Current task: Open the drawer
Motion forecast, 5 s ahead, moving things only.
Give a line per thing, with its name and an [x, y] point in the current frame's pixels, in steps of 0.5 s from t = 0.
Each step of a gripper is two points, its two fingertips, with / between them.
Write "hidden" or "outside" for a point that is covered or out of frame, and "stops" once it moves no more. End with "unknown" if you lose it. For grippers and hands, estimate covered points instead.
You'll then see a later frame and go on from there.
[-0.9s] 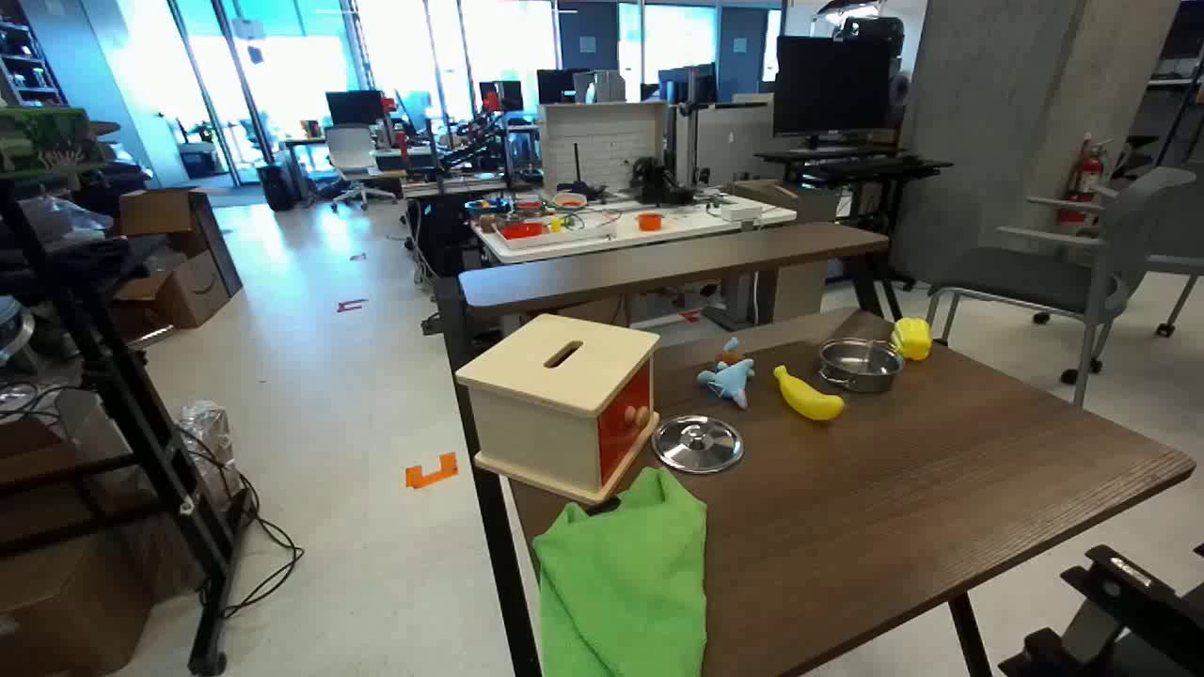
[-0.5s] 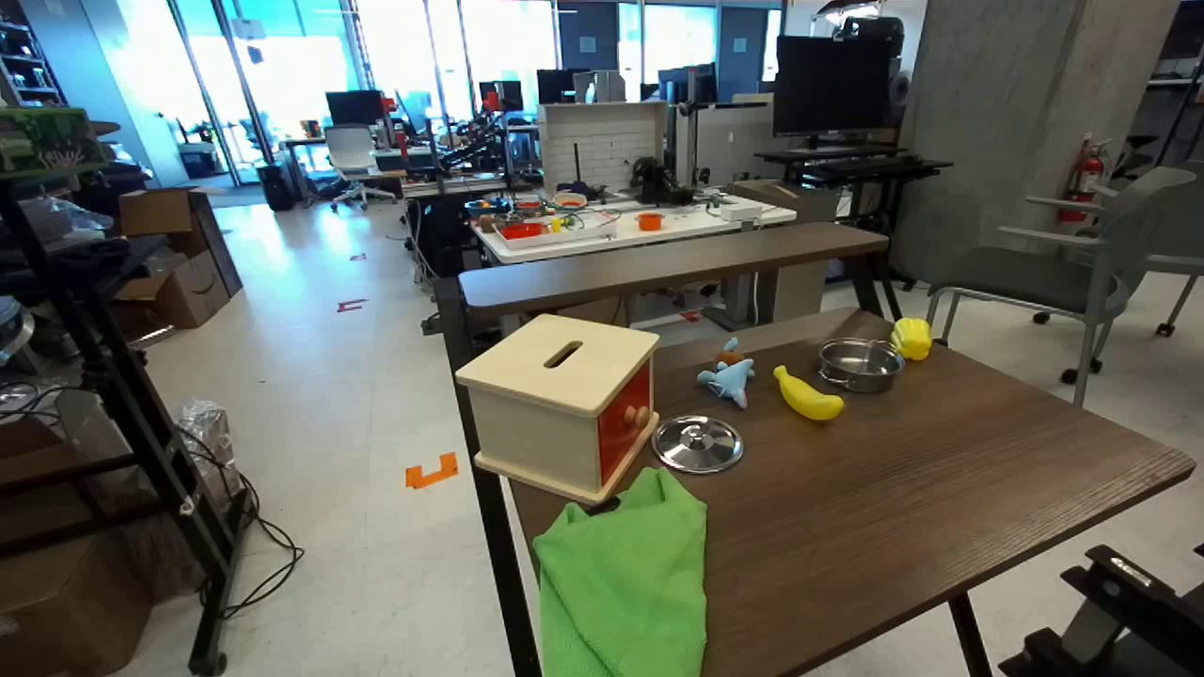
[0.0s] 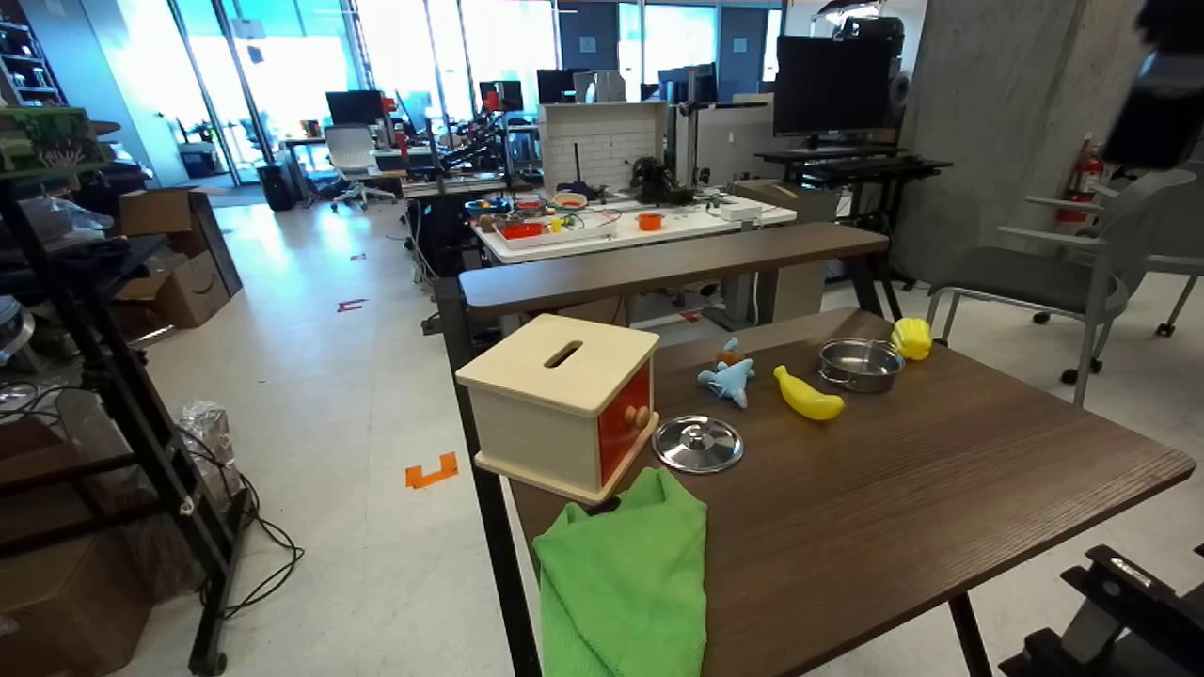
gripper: [1192, 107]/[1141, 158] [901, 238]/[851, 290] [746, 357]/[695, 409] [673, 405]/[624, 456] [665, 426]/[636, 458] [658, 444]/[655, 446] [683, 437]/[668, 459] [685, 397]/[657, 452] [673, 384]/[641, 442] [671, 404]/[647, 447] [658, 419]/[650, 432]

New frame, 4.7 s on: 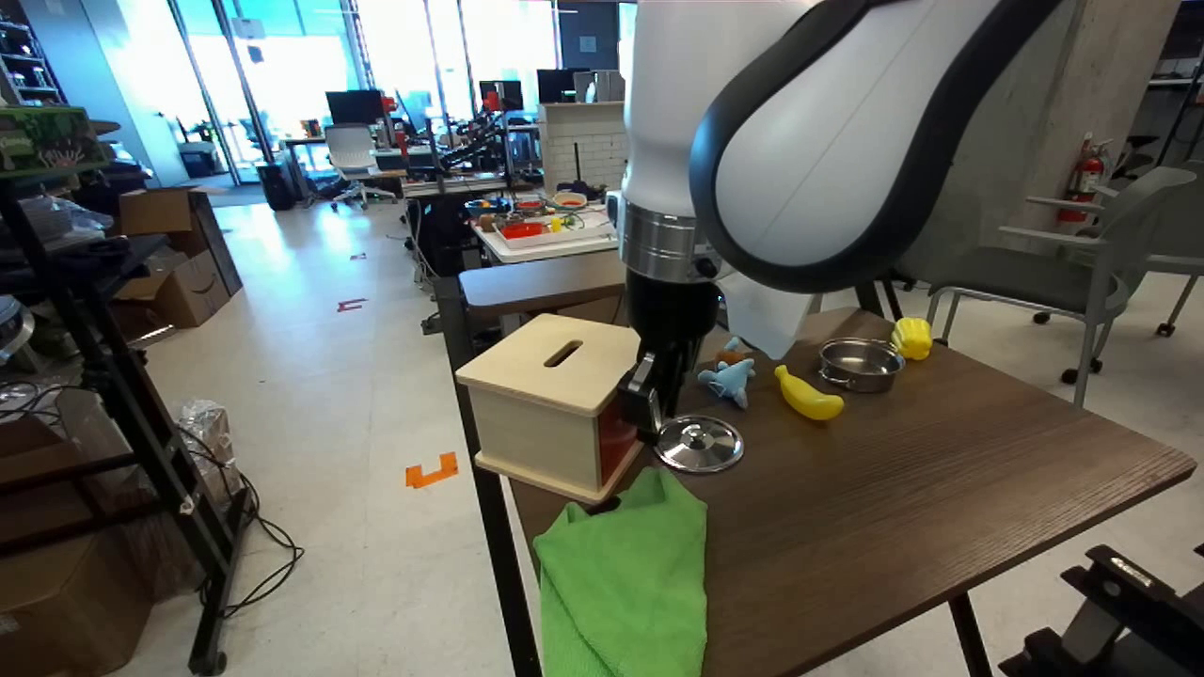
wooden drawer with red front: [613, 419] [613, 419] [613, 419] [613, 419] [613, 419] [613, 419] [616, 420] [624, 422] [633, 425] [644, 428] [652, 431]
round steel lid: [698, 444] [698, 444] [698, 444] [698, 444] [698, 444] [698, 444] [698, 444] [698, 444] [703, 446] [711, 449] [722, 452]
gripper: [664, 411]/[648, 439] [656, 432]/[656, 432] [665, 422]/[655, 439] [667, 403]/[637, 450] [649, 416]/[634, 440] [647, 420]/[637, 436] [649, 421]/[639, 437] [667, 428]/[657, 444] [692, 436]/[683, 454] [704, 441]/[695, 458] [719, 447]/[710, 465]

